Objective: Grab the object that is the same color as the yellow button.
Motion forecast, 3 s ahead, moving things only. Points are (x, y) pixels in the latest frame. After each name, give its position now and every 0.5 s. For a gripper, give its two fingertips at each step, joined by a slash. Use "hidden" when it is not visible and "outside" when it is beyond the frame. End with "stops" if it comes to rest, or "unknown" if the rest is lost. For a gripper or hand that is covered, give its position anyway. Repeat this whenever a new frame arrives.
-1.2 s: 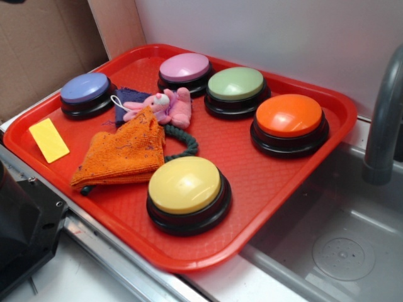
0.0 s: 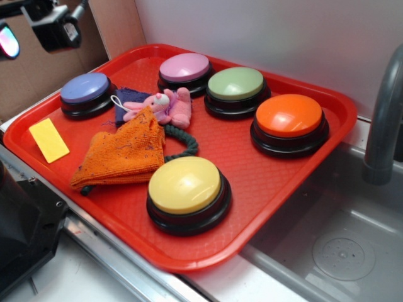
yellow wedge block: (49, 140) (49, 140) (49, 140) (49, 140) (50, 140) (53, 139) (62, 121)
robot's right gripper: (17, 59)/(66, 50) (14, 93)/(63, 77) (13, 119)/(60, 104) (21, 134)/(66, 119) (31, 139)/(74, 125) (43, 140)/(75, 129) (54, 123)/(87, 116)

